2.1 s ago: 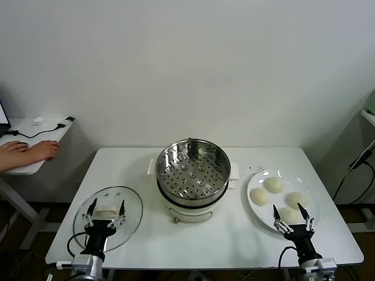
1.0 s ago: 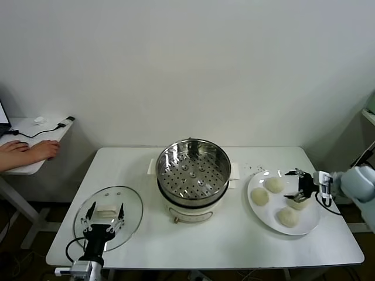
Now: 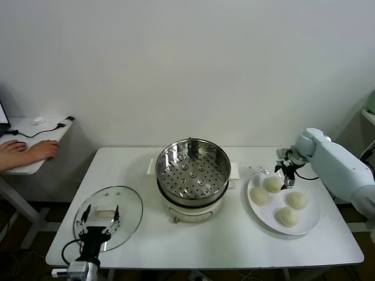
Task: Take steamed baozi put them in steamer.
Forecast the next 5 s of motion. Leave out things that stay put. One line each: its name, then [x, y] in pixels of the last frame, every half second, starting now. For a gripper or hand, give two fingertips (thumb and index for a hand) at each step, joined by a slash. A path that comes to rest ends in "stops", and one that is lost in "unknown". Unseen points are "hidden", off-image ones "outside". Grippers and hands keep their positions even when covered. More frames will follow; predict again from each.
white baozi: [274, 184] [274, 184] [272, 185] [269, 171] [257, 158] [218, 146] [193, 153] [194, 158] stops
robot's right gripper: [277, 174]/[283, 192] [276, 177]/[281, 193] [275, 180]/[280, 193] [276, 176]/[280, 187] [250, 136]/[260, 145] [203, 134]/[217, 138] [189, 154]/[203, 155] [189, 160]/[205, 160] [191, 147]/[212, 150] [231, 127]/[244, 146] [269, 162]/[275, 182]

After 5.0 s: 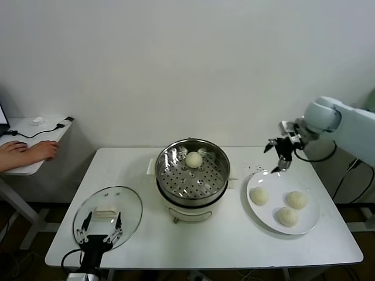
white baozi: [260, 196] [260, 196] [260, 196] [259, 196] [254, 178] [247, 148] [205, 143] [172, 166] [174, 173] stops
robot's left gripper: [90, 212]/[118, 212] [89, 216]/[117, 215] [86, 219]/[115, 218] [86, 220]/[114, 219] [86, 221]/[114, 220] [91, 217]/[119, 217] [92, 219]/[121, 219] stops
robot's right gripper: [269, 162]/[275, 182] [268, 182]/[271, 201] [260, 187]/[263, 206] [260, 191]/[262, 205] [262, 184]/[263, 196] [242, 139]/[243, 152] [192, 137]/[193, 150] [176, 163]/[177, 176] [177, 169]/[177, 185] [184, 158]/[186, 177] [233, 152]/[239, 173]

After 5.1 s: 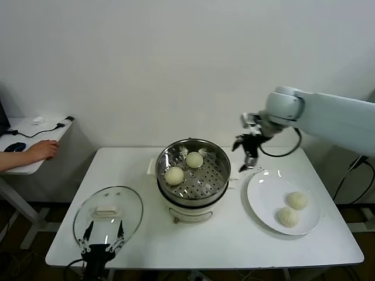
white baozi: [288, 217] [288, 217] [288, 217] [288, 217] [287, 216] [278, 199] [251, 158] [215, 157] [195, 182] [194, 190] [193, 190]
robot's left gripper: [91, 221]/[120, 220] [90, 222]/[119, 221] [88, 225]/[117, 224] [86, 226]/[115, 224] [86, 225]/[114, 223] [86, 225]/[114, 224] [88, 225]/[116, 224] [87, 227]/[116, 226] [86, 229]/[115, 229] [87, 230]/[116, 230] [89, 231]/[117, 231]
robot's right gripper: [241, 155]/[247, 176] [284, 182]/[291, 204] [293, 202]/[300, 224] [288, 208]/[294, 229] [288, 211]/[293, 226] [281, 199]/[287, 212] [247, 146]/[261, 155] [201, 154]/[217, 155] [189, 187]/[204, 184] [187, 194]/[207, 191] [191, 176]/[214, 176]

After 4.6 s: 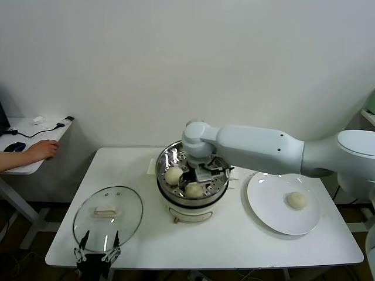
white baozi: [297, 200] [297, 200] [297, 200] [297, 200] [297, 200] [297, 200] [296, 199] [274, 176] [247, 149] [219, 147] [210, 163]
hand on the right: [49, 141]/[58, 143] [49, 141]/[58, 143] [47, 140]/[58, 142] [45, 139]/[58, 141] [46, 144]/[53, 149] [47, 146]/[52, 152] stops
robot's left gripper: [87, 231]/[116, 230] [89, 231]/[118, 231] [88, 232]/[117, 232] [88, 232]/[117, 232] [88, 235]/[117, 235] [89, 235]/[117, 235] [89, 235]/[117, 236] [89, 235]/[118, 235] [97, 229]/[125, 230] [107, 226]/[134, 229] [107, 224]/[134, 227]
robot's right gripper: [186, 192]/[209, 189] [196, 165]/[219, 168] [248, 147]/[263, 165] [293, 179]/[299, 200] [304, 188]/[309, 207] [298, 192]/[303, 211] [298, 194]/[301, 207] [293, 187]/[295, 198] [254, 147]/[254, 158] [221, 141]/[223, 153] [214, 160]/[216, 172]

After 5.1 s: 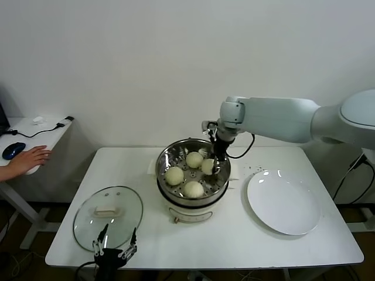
robot's left gripper: [107, 224]/[134, 227] [107, 224]/[134, 227] [108, 223]/[134, 226] [105, 221]/[132, 224] [99, 215]/[127, 218] [84, 204]/[110, 213] [92, 203]/[102, 217] [99, 201]/[104, 215] [100, 193]/[105, 206] [103, 195]/[105, 202] [101, 197]/[102, 198]
robot's right gripper: [214, 163]/[216, 175] [213, 165]/[216, 183] [213, 153]/[216, 171] [216, 134]/[214, 155] [234, 123]/[221, 141] [261, 133]/[242, 145] [290, 163]/[268, 170] [307, 178]/[284, 183] [312, 183]/[289, 188] [312, 187]/[289, 192] [315, 187]/[292, 192]

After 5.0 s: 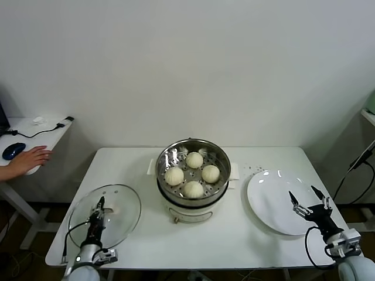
glass lid with white handle: [105, 217] [86, 207] [122, 190] [159, 174] [184, 165] [190, 167] [193, 168] stops
robot's left gripper: [101, 197]/[102, 198] [82, 185]/[82, 187] [102, 161]/[103, 163] [150, 148]/[150, 150] [185, 141]/[185, 143] [191, 144]/[191, 146] [190, 146]/[190, 148] [190, 147]/[191, 149] [188, 146]/[189, 156] [174, 147]/[180, 164] [123, 154]/[143, 168]
robot's right gripper: [315, 187]/[292, 192] [318, 183]/[295, 188] [315, 179]/[292, 185] [320, 179]/[296, 184] [326, 181]/[302, 186] [325, 181]/[302, 185] [325, 181]/[302, 185] [326, 181]/[302, 186] [325, 180]/[302, 185] [325, 180]/[301, 184] [319, 179]/[295, 183]

